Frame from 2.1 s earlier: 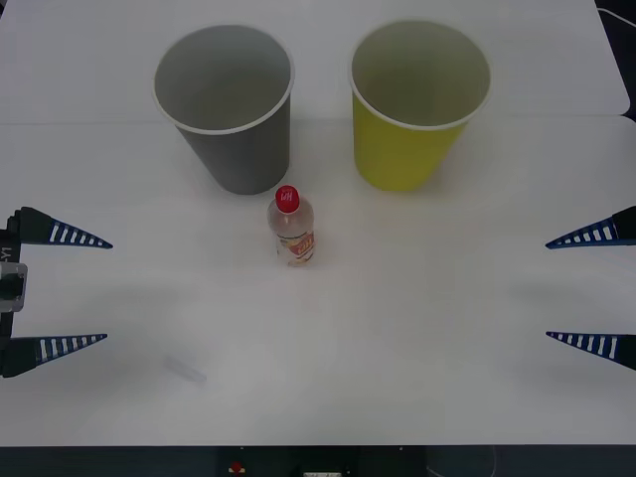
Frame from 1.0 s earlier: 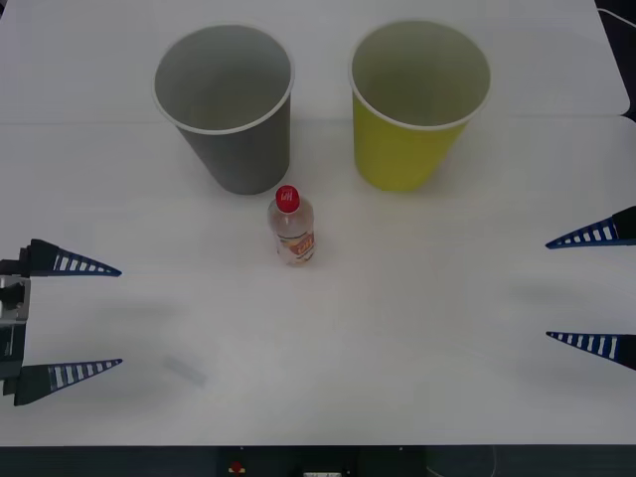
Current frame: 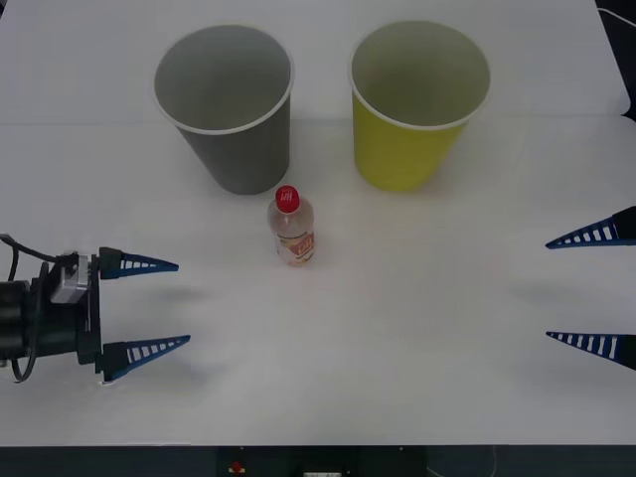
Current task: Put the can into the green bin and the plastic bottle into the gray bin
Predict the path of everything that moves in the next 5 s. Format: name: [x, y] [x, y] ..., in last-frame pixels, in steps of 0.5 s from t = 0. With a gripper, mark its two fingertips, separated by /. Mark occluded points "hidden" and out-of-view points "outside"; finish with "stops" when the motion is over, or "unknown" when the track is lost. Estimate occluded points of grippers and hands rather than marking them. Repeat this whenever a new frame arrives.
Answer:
clear plastic bottle with red cap: [291, 229] [291, 229] [291, 228] [291, 227] [290, 226] [290, 224] [282, 232] [251, 252] [204, 254] [162, 218] [110, 155]
robot's left gripper: [189, 334]/[179, 268] [235, 298]/[214, 242] [272, 268]/[243, 221] [301, 249]/[272, 206] [319, 245]/[288, 202] [311, 233]/[297, 214] [308, 236]/[303, 227] [273, 267]/[269, 256] [222, 276]/[218, 265] [190, 246]/[184, 235] [136, 190]/[128, 181]

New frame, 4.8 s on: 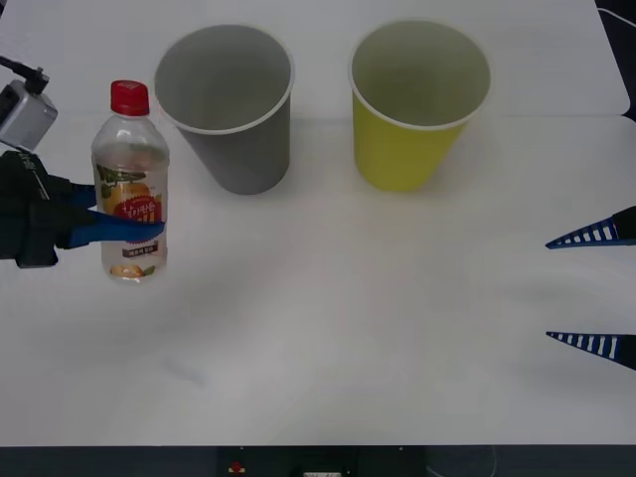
clear plastic bottle with red cap: [131, 189] [79, 105] [120, 68] [168, 34] [200, 25] [225, 72] [240, 106] [243, 108] stops
robot's left gripper: [156, 219]/[149, 210] [106, 141]/[98, 134] [150, 56]/[141, 52] [199, 42]/[190, 38] [216, 43]/[205, 39] [237, 54]/[194, 33] [199, 71]/[163, 45] [149, 127]/[126, 84] [117, 226]/[110, 163] [115, 305]/[111, 229] [104, 338]/[104, 258]

